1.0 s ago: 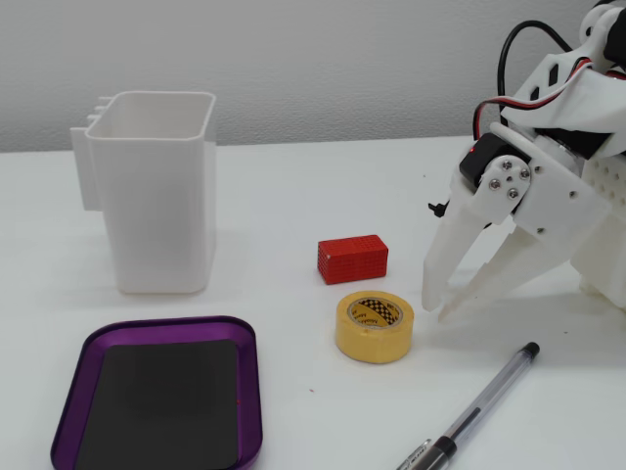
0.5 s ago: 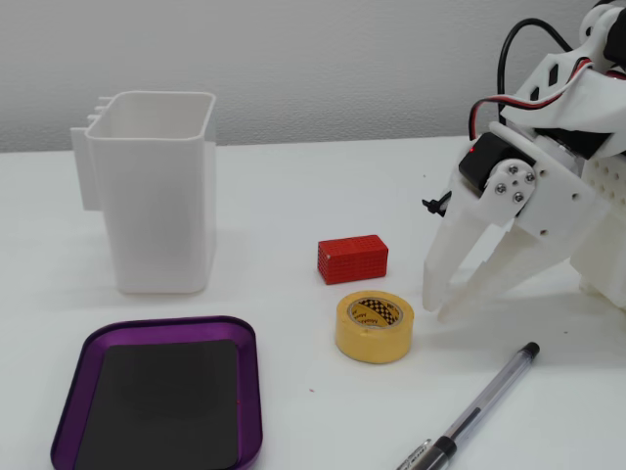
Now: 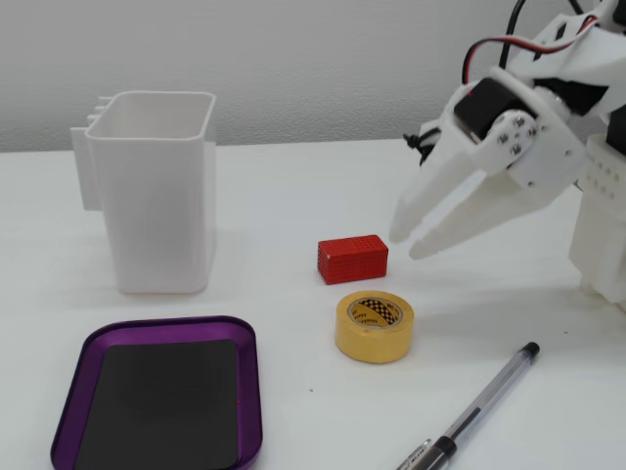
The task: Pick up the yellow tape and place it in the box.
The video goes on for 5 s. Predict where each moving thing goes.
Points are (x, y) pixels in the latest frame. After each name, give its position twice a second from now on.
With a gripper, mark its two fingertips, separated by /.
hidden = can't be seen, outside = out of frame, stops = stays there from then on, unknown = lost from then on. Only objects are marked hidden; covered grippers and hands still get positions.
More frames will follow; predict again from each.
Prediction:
yellow tape roll: (375, 327) (375, 327) (375, 327) (382, 329) (420, 326) (374, 186) (345, 185) (237, 289) (193, 352) (169, 400) (169, 400)
white robot gripper: (395, 240)/(413, 257) (403, 261)/(445, 263) (391, 285)/(432, 285) (391, 324)/(429, 326) (431, 331)/(455, 333) (389, 191)/(407, 216) (360, 190)/(379, 219) (254, 295)/(276, 315) (200, 299)/(243, 311) (164, 274)/(232, 279) (302, 138)/(357, 170)

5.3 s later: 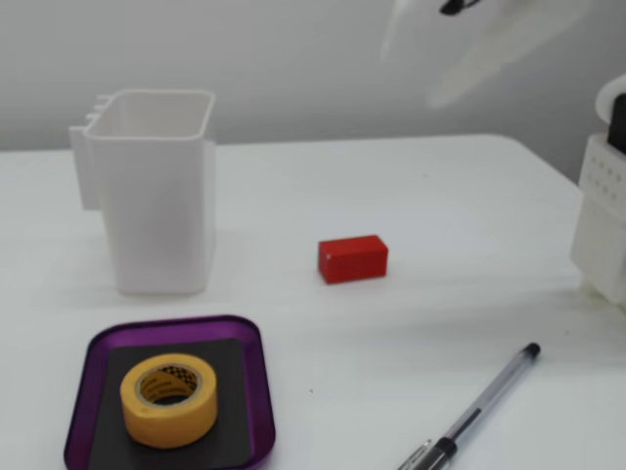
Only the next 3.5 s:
white robot gripper: (384, 57)/(432, 104) (396, 241)/(433, 267) (409, 293)/(448, 312) (420, 296)/(446, 311) (431, 300)/(444, 311) stops

